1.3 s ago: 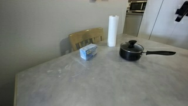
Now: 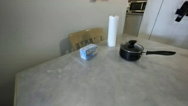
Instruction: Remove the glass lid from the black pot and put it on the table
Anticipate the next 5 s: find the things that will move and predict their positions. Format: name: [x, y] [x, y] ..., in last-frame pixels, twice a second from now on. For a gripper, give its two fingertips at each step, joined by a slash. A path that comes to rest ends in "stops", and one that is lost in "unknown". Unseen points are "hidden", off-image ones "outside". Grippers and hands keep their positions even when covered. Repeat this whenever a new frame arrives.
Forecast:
black robot gripper: [177, 21]/[178, 18] [177, 21]/[178, 18] [177, 21]/[178, 18] [170, 16]/[171, 13] [161, 12]/[162, 9] [158, 16]/[159, 12] [156, 18]/[155, 14] [154, 21]/[152, 16] [152, 23]/[149, 19] [149, 27]/[144, 23] [145, 34]/[139, 29]

